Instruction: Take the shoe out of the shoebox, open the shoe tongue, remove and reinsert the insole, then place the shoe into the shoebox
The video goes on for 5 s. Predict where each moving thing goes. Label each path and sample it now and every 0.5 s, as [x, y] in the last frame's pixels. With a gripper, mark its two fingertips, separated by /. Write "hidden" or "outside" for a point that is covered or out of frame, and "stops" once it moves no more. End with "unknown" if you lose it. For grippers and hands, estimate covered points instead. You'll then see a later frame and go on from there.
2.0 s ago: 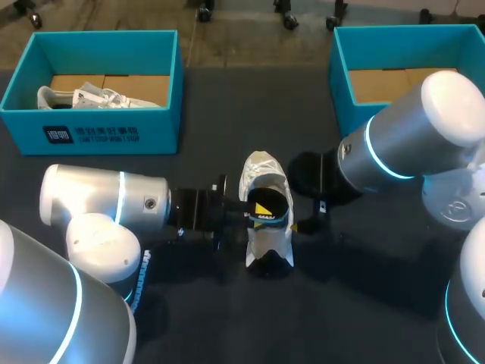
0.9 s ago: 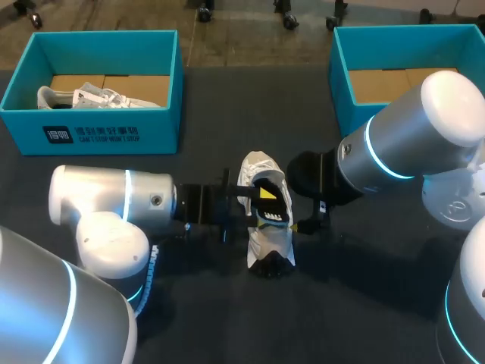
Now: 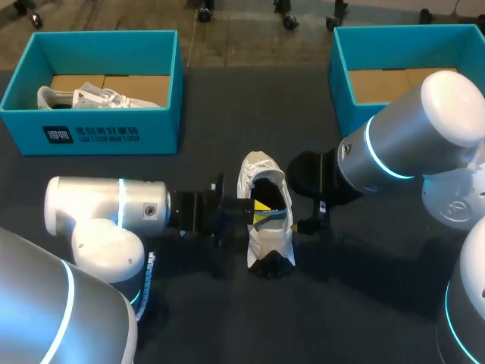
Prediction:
robot's left gripper: [269, 211]/[268, 213] [273, 203]/[272, 218] [269, 203]/[267, 228] [268, 216]/[267, 218] [269, 207]/[268, 217] [269, 197]/[268, 219] [265, 195]/[263, 217] [258, 192]/[255, 215] [251, 183]/[244, 205] [256, 163]/[235, 198] [258, 149]/[226, 182]
robot's right gripper: [295, 227]/[297, 188] [295, 227]/[297, 188] [295, 227]/[297, 188] [295, 227]/[297, 188] [295, 227]/[297, 188] [295, 227]/[297, 188] [295, 227]/[297, 188] [295, 227]/[297, 188] [295, 227]/[297, 188] [305, 227]/[308, 188] [320, 218]/[322, 179]

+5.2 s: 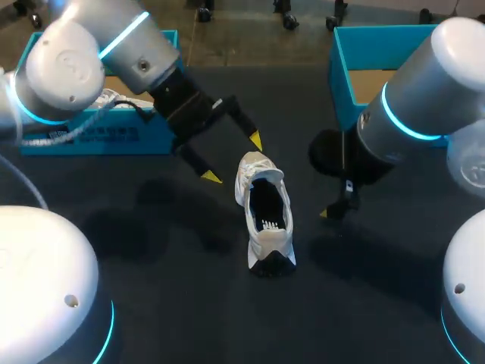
robot's left gripper: [258, 151]/[222, 179] [259, 156]/[219, 177] [259, 157]/[218, 176] [252, 159]/[219, 171] [242, 165]/[239, 166] [251, 179]/[251, 179] [260, 193]/[259, 193] [268, 209]/[268, 209] [266, 213]/[266, 213] [269, 216]/[268, 216] [274, 221]/[273, 221]
robot's right gripper: [326, 214]/[326, 175] [348, 198]/[344, 160] [376, 183]/[366, 145] [385, 170]/[375, 132] stops

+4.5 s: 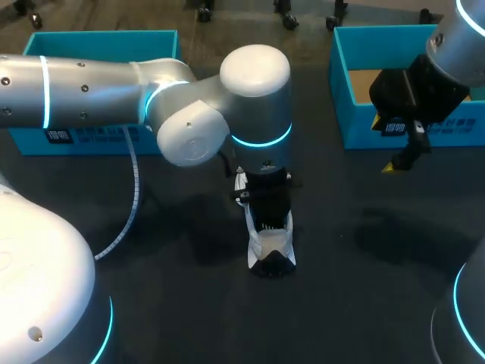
robot's left gripper: [268, 217]/[268, 217] [274, 219]/[273, 219] [273, 232]/[272, 232] [277, 226]/[277, 227] [277, 241]/[276, 241] [277, 244]/[276, 244] [277, 223]/[276, 223] [273, 201]/[273, 201] [282, 197]/[258, 202] [287, 198]/[248, 204] [285, 193]/[244, 197]

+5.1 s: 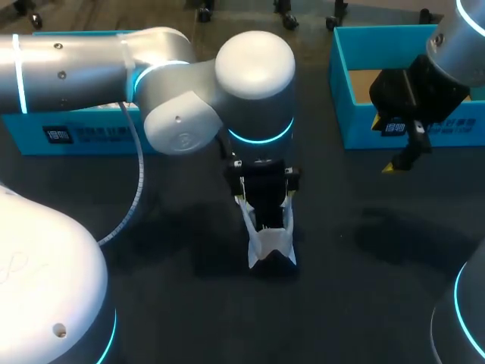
robot's left gripper: [285, 191]/[244, 196] [286, 171]/[252, 176] [271, 170]/[261, 172] [270, 190]/[260, 191] [276, 188]/[262, 192] [275, 194]/[258, 199] [278, 178]/[246, 202] [279, 178]/[247, 205] [275, 177]/[260, 214] [277, 199]/[274, 239] [273, 228]/[274, 269]

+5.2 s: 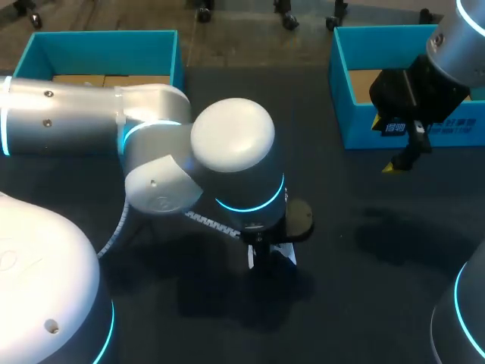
white sneaker: [267, 213] [264, 211] [257, 208] [252, 194] [248, 175] [244, 148] [236, 128] [216, 109] [184, 93] [145, 76] [106, 61]
robot's left gripper: [269, 232]/[272, 271] [268, 235]/[272, 265] [270, 247]/[272, 261] [270, 249]/[271, 256] [268, 227]/[268, 234] [262, 204]/[262, 211] [249, 184]/[248, 191] [217, 154]/[216, 160] [180, 136]/[178, 141] [134, 116]/[131, 120] [90, 99]/[87, 103]

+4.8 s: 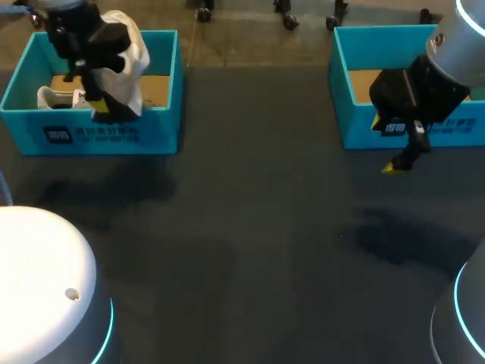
white sneaker: [120, 67] [86, 52] [66, 37] [54, 26] [47, 18] [48, 16] [51, 16] [55, 17] [62, 19] [68, 22] [74, 24]
robot's left gripper: [105, 106]/[102, 111] [76, 88]/[73, 92] [53, 73]/[50, 77] [36, 60]/[33, 64] [33, 48]/[30, 52] [34, 46]/[30, 50] [28, 44]/[23, 48] [12, 36]/[5, 38] [2, 32]/outside [4, 29]/outside [9, 30]/[2, 28]

